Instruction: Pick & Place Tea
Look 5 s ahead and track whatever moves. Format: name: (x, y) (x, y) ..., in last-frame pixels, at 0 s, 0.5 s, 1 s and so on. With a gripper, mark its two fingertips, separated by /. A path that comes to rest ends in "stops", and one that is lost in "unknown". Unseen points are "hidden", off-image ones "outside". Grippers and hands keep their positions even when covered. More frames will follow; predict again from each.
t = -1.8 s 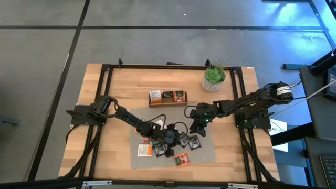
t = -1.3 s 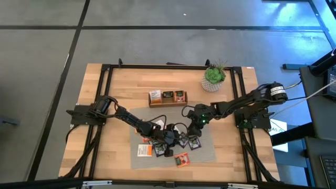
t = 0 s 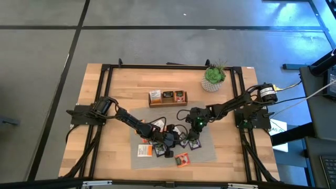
black tea packet: (183, 140) (183, 139) (183, 139) (180, 132) (175, 117) (170, 95) stops
robot's left gripper: (180, 143)/(180, 143) (180, 142)/(180, 143) (180, 142)/(180, 143) (179, 142)/(179, 143) (174, 135)/(174, 135) (165, 124)/(165, 124) (163, 122)/(163, 123) (163, 122)/(163, 123) (163, 122)/(163, 123) (172, 128)/(172, 128) (188, 142)/(188, 142)
robot's right gripper: (187, 140)/(188, 137) (187, 140)/(188, 137) (187, 138)/(187, 137) (186, 137)/(186, 136) (180, 116)/(180, 116) (174, 91)/(174, 91) (171, 93)/(171, 93) (170, 91)/(170, 90) (171, 91)/(171, 88) (185, 105)/(185, 103) (193, 121)/(193, 119)

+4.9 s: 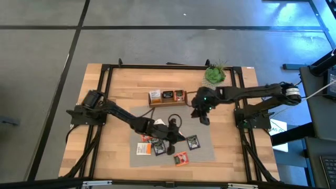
black tea packet: (193, 142) (193, 142) (193, 142) (193, 142) (193, 142) (192, 142) (192, 142) (192, 139) (191, 129) (179, 98) (169, 95)
robot's left gripper: (186, 140)/(186, 140) (191, 142)/(191, 143) (193, 150)/(193, 150) (193, 149)/(193, 149) (191, 149)/(191, 149) (190, 147)/(190, 148) (189, 147)/(189, 147) (189, 147)/(189, 147) (188, 138)/(188, 138) (175, 118)/(175, 118) (164, 114)/(164, 114)
robot's right gripper: (191, 118)/(191, 115) (193, 126)/(193, 122) (194, 132)/(194, 127) (196, 137)/(196, 132) (196, 140)/(195, 135) (196, 142)/(195, 137) (195, 139)/(195, 138) (196, 138)/(196, 138) (195, 127)/(195, 127) (180, 98)/(180, 98) (171, 94)/(171, 93)

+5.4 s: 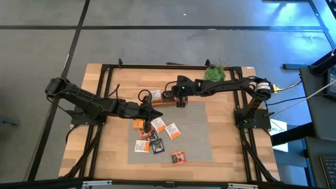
robot's left gripper: (163, 114)/(163, 115) (163, 115)/(163, 115) (164, 124)/(164, 124) (170, 136)/(171, 136) (177, 143)/(178, 144) (177, 143)/(177, 143) (174, 140)/(174, 140) stops
robot's right gripper: (172, 92)/(172, 92) (172, 93)/(172, 91) (171, 106)/(171, 103) (172, 118)/(171, 115) (175, 122)/(175, 117) (176, 126)/(176, 121) (175, 125)/(174, 120) (174, 125)/(173, 120) (174, 129)/(174, 125) stops

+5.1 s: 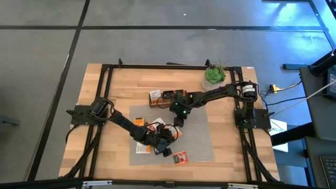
white and orange tea packet: (174, 131) (174, 131) (174, 131) (171, 125) (157, 101) (155, 96) stops
robot's left gripper: (174, 140)/(174, 141) (174, 140)/(174, 140) (174, 140)/(174, 141) (172, 137)/(172, 137) (158, 115)/(158, 116) (150, 109)/(150, 109) (149, 110)/(149, 110) (149, 110)/(149, 110) (153, 118)/(154, 119) (165, 130)/(165, 131) (162, 132)/(162, 132)
robot's right gripper: (173, 127)/(175, 123) (173, 127)/(174, 124) (173, 127)/(173, 126) (172, 124)/(172, 124) (157, 92)/(157, 92) (155, 90)/(155, 90) (156, 91)/(156, 91) (156, 92)/(157, 89) (161, 106)/(161, 102) (165, 116)/(165, 112) (167, 118)/(167, 113)

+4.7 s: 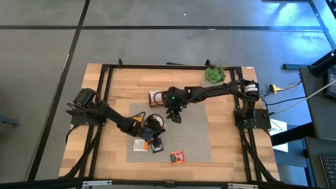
robot's left gripper: (166, 131)/(166, 131) (161, 133)/(161, 133) (162, 131)/(162, 132) (158, 130)/(158, 131) stops
robot's right gripper: (167, 118)/(166, 113) (165, 118)/(165, 113) (164, 115)/(164, 110) (163, 115)/(164, 110) (163, 114)/(165, 110) (161, 116)/(163, 112) (163, 117)/(166, 111) (162, 122)/(165, 117) (158, 124)/(161, 120) (159, 121)/(160, 118) (160, 120)/(160, 119)

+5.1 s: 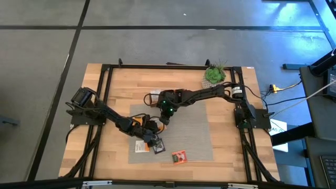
white and orange tea packet: (160, 124) (155, 96) stops
robot's left gripper: (159, 131)/(159, 132) (160, 127)/(160, 128) (158, 126)/(158, 126) (158, 126)/(158, 126) (158, 126)/(158, 126) (158, 126)/(158, 126) (158, 126)/(158, 126) (158, 126)/(158, 126) (157, 132)/(157, 132) (160, 149)/(160, 150) (157, 155)/(157, 155)
robot's right gripper: (160, 120)/(160, 119) (154, 93)/(154, 93) (156, 89)/(156, 89) (157, 90)/(157, 90) (156, 92)/(156, 92) (155, 95)/(155, 95) (156, 96)/(156, 95) (155, 95)/(157, 90) (167, 109)/(168, 104) (166, 130)/(166, 123) (164, 138)/(164, 132)

